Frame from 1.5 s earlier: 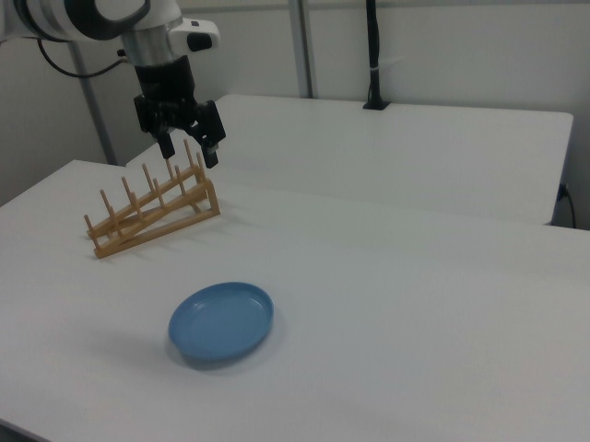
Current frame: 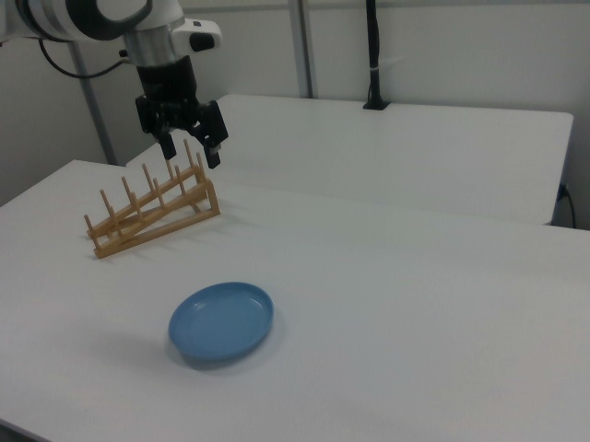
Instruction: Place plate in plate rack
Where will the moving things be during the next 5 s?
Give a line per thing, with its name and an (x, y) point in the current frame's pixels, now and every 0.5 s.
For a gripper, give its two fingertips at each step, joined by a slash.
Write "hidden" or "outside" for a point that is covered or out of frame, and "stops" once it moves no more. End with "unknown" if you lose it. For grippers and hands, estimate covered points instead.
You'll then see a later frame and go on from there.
blue plate: (221, 321) (221, 321) (221, 321) (221, 321) (221, 321) (213, 290) (198, 237) (184, 184) (163, 159) (139, 149) (126, 147)
gripper: (214, 165)/(174, 158) (244, 168)/(193, 172) (285, 238)/(237, 242) (287, 298)/(244, 298) (284, 317)/(251, 316) (272, 320)/(270, 320) (276, 279)/(274, 279) (222, 165)/(220, 165) (165, 116)/(164, 117) (135, 99)/(135, 100) (129, 125)/(128, 126)

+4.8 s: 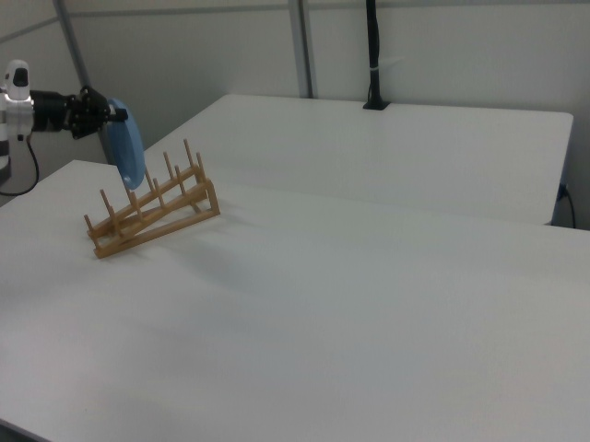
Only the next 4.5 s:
blue plate: (125, 144) (127, 151) (132, 154) (136, 157) (137, 169) (137, 182) (144, 181) stops
gripper: (127, 114)/(126, 115) (130, 125)/(130, 126) (132, 116)/(131, 117) (138, 130)/(138, 132) (141, 137)/(140, 138) (138, 126)/(130, 144) (136, 122)/(125, 145) (131, 106)/(117, 123) (91, 97)/(73, 94) (108, 118)/(86, 103)

